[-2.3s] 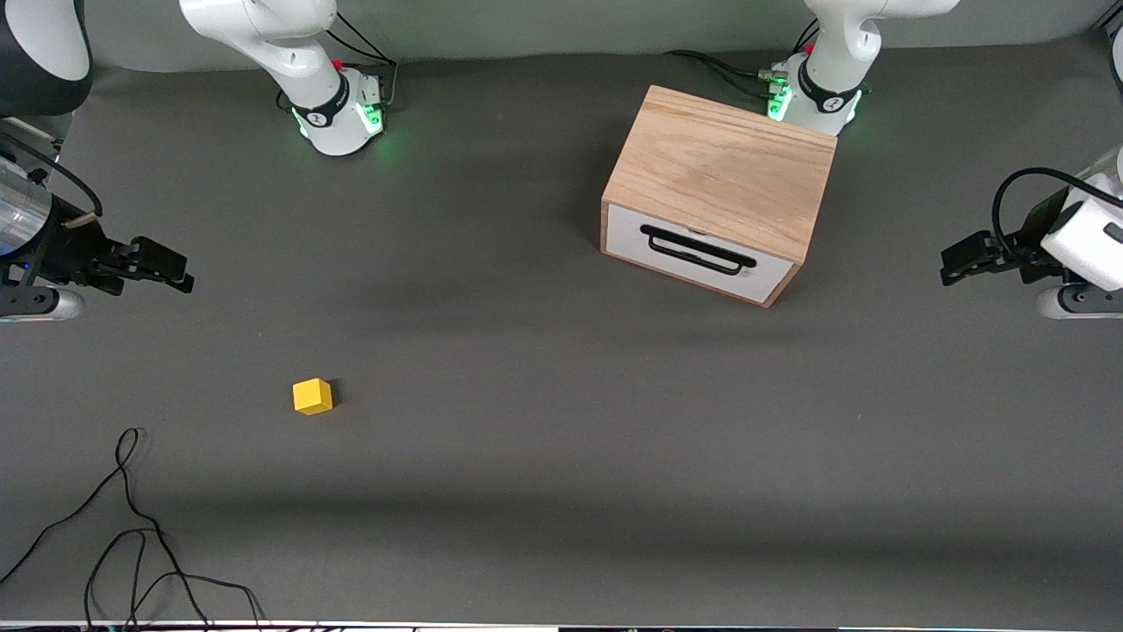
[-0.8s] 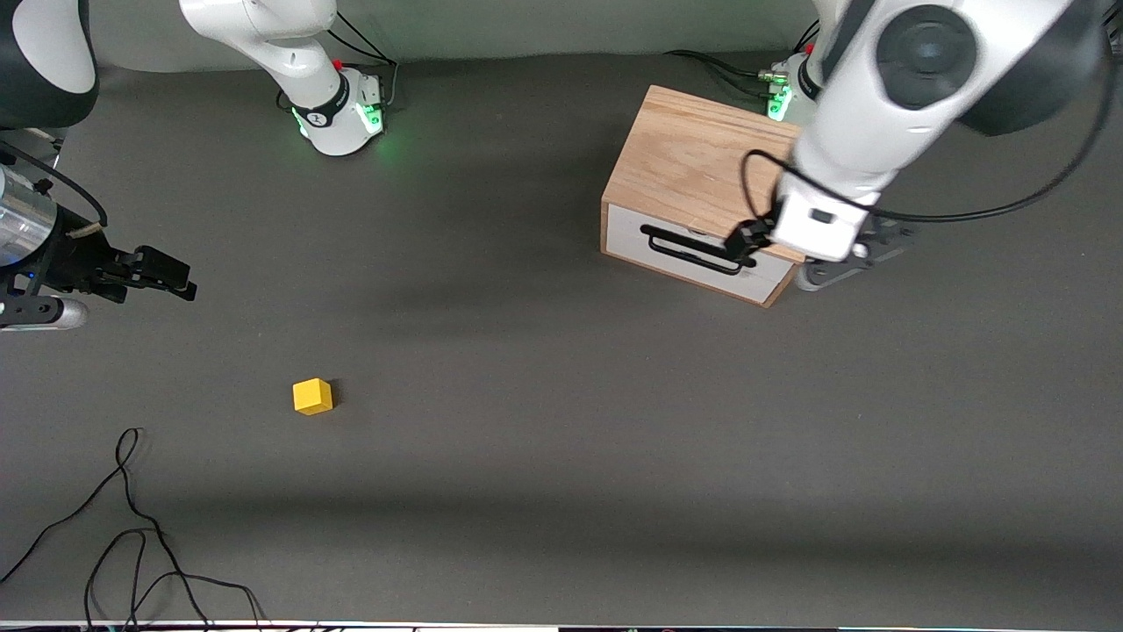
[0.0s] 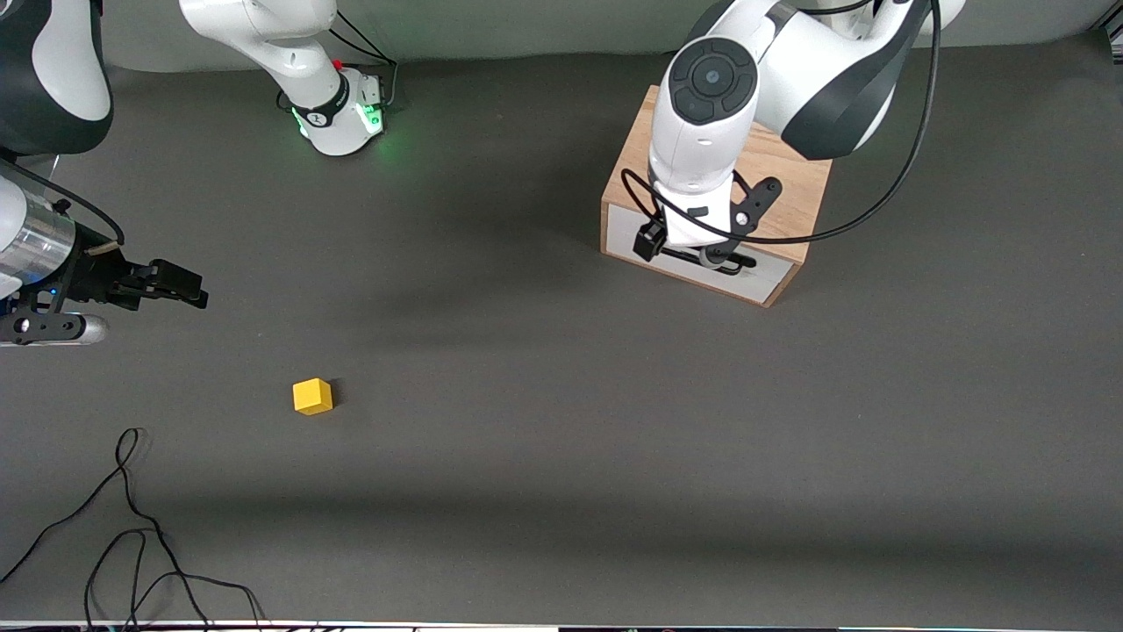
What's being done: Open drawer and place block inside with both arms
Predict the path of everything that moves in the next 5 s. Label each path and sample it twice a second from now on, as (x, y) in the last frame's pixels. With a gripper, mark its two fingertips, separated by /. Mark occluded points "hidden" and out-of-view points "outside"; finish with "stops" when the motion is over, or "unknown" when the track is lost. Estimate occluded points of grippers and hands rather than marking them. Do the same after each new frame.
white-fronted wooden drawer with black handle: (700, 246) (700, 246) (700, 246) (700, 246) (700, 246) (700, 246) (699, 249) (698, 252) (692, 263) (687, 275) (684, 280)
robot's left gripper: (655, 247)/(693, 202) (668, 241)/(703, 193) (667, 269)/(698, 225) (664, 283)/(692, 239) (666, 290)/(690, 245) (671, 298)/(694, 255) (670, 303)/(693, 259) (664, 318)/(687, 274) (654, 338)/(677, 294) (641, 359)/(664, 314) (636, 371)/(659, 326)
robot's right gripper: (141, 304)/(203, 302) (145, 317)/(207, 316) (166, 345)/(225, 344) (194, 364)/(251, 363) (233, 387)/(287, 381) (245, 396)/(297, 388) (258, 408)/(308, 400) (270, 407)/(318, 399) (285, 406)/(331, 399) (291, 403)/(336, 396) (300, 403)/(331, 398)

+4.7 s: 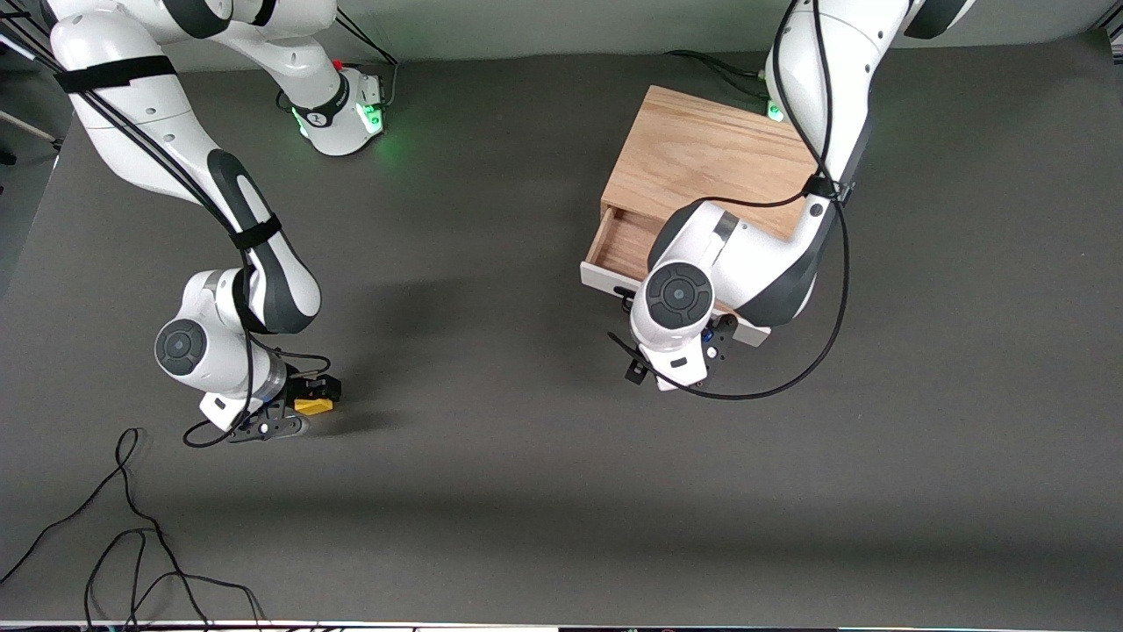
yellow block: (312, 397) (309, 400) (304, 406) (278, 402) (311, 373) (432, 310) (572, 258) (652, 259) (660, 268) stops
robot's left gripper: (639, 365)/(662, 320) (631, 380)/(654, 335) (625, 393)/(648, 347) (645, 407)/(669, 360) (812, 401)/(850, 354) (925, 346)/(983, 317) (973, 291)/(1036, 274) (962, 265)/(1032, 259) stops
robot's right gripper: (294, 403)/(335, 397) (303, 403)/(329, 399) (296, 412)/(323, 408) (263, 414)/(293, 409) (278, 383)/(311, 383) (410, 315)/(445, 324) (563, 245)/(599, 253) (630, 261)/(661, 269) (644, 262)/(674, 270) (642, 266)/(671, 275) (635, 258)/(683, 274)

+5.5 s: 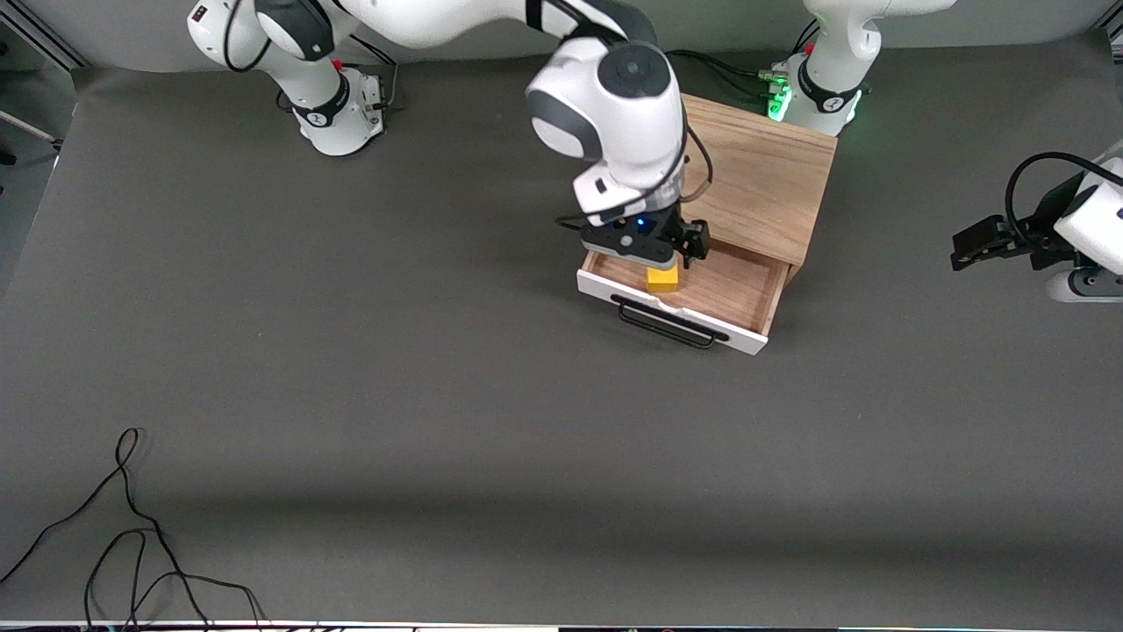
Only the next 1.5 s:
robot's right gripper: (630, 249)/(684, 264) (516, 262)/(578, 278) (382, 277)/(444, 291) (177, 303)/(236, 314)

